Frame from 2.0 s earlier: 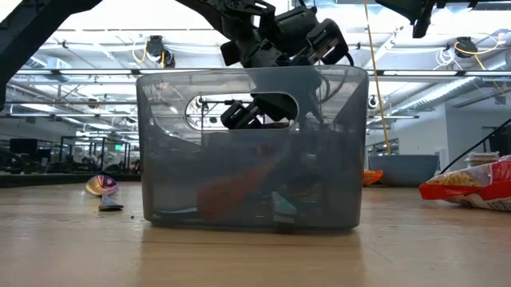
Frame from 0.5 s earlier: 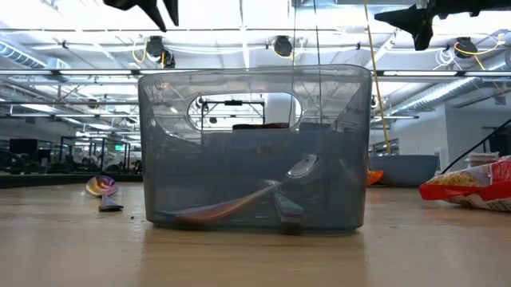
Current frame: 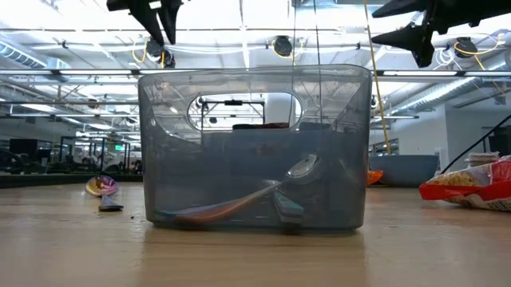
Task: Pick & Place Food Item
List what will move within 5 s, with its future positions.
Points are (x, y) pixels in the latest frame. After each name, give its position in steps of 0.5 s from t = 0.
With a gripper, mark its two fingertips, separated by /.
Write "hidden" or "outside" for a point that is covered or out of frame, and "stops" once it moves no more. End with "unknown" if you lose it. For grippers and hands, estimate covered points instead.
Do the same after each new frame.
robot's left gripper: (161, 47)/(171, 46) (164, 75)/(172, 73) (176, 104)/(182, 97) (99, 83)/(101, 67) outside (115, 45)/(118, 20) (160, 47)/(166, 22) (175, 49)/(182, 23) stops
robot's right gripper: (373, 16)/(372, 38) (345, 44)/(352, 63) (323, 19)/(327, 40) (320, 34)/(326, 53) (308, 51)/(313, 70) (386, 38)/(388, 61) outside outside outside outside outside

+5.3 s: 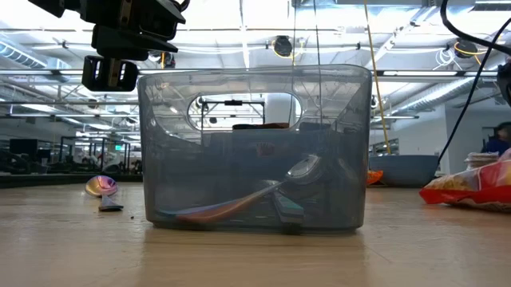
red and yellow noodle packet: (482, 183) (482, 174) (492, 163) (501, 126) (481, 60) hidden hidden hidden hidden hidden hidden
robot's left gripper: (176, 50)/(182, 24) (177, 51)/(184, 24) (177, 50)/(184, 24) (199, 31)/(204, 5) outside outside outside outside outside outside outside

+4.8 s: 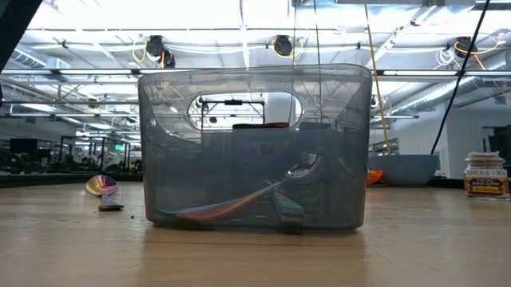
red and yellow noodle packet: hidden hidden hidden hidden hidden (307, 7) (307, 2) (307, 2) (306, 2) (316, 2) (327, 2)

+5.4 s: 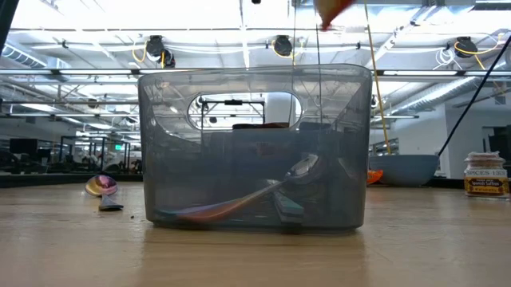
red and yellow noodle packet: (335, 2) hidden hidden hidden hidden hidden hidden hidden (290, 18) (262, 69) (260, 98)
robot's left gripper: outside outside outside outside outside outside outside outside outside (259, 42)/(259, 42) (264, 75)/(264, 75)
robot's right gripper: outside outside outside outside outside outside outside outside outside outside (319, 19)/(325, 34)

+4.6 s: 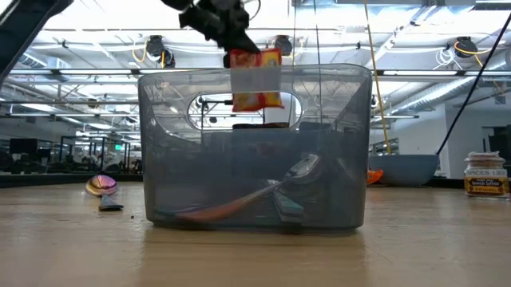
red and yellow noodle packet: (256, 80) (260, 101) (261, 104) (262, 116) (259, 127) (256, 125) (255, 122) (257, 128) (261, 136) (259, 138) (259, 146)
robot's left gripper: (259, 51)/(259, 51) (264, 79)/(264, 79) (264, 88)/(264, 88) (264, 95)/(264, 95) (261, 102)/(261, 102) (259, 94)/(259, 94) (258, 100)/(258, 100) (262, 97)/(262, 97) (265, 110)/(265, 110) (263, 113)/(263, 113) (264, 123)/(264, 123)
robot's right gripper: outside (321, 27)/(327, 43) (330, 43)/(334, 60) (331, 46)/(335, 62) (331, 47)/(335, 63) (330, 49)/(335, 65) (330, 50)/(334, 66) stops

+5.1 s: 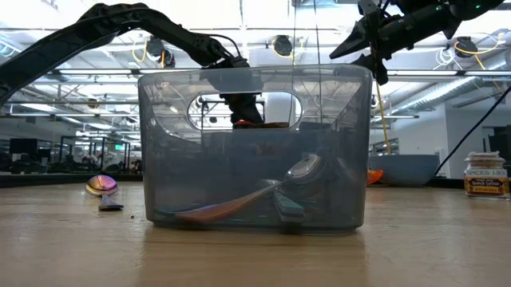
robot's left gripper: (264, 123)/(264, 123) (264, 123)/(264, 123) (264, 125)/(265, 122) (262, 96)/(265, 92) (222, 58)/(226, 53) (197, 6)/outside (157, 33)/(159, 20) (98, 115)/(104, 101) (93, 149)/(100, 135) (103, 170)/(111, 157) (103, 189)/(111, 177)
robot's right gripper: (331, 54)/(335, 69) (331, 56)/(336, 70) (332, 56)/(337, 71) (332, 57)/(337, 71) (332, 64)/(337, 75) (313, 61)/(318, 76) (295, 52)/(299, 71) (274, 55)/(277, 77) (264, 42)/(267, 67) (264, 23)/(264, 48) (264, 23)/(264, 49)

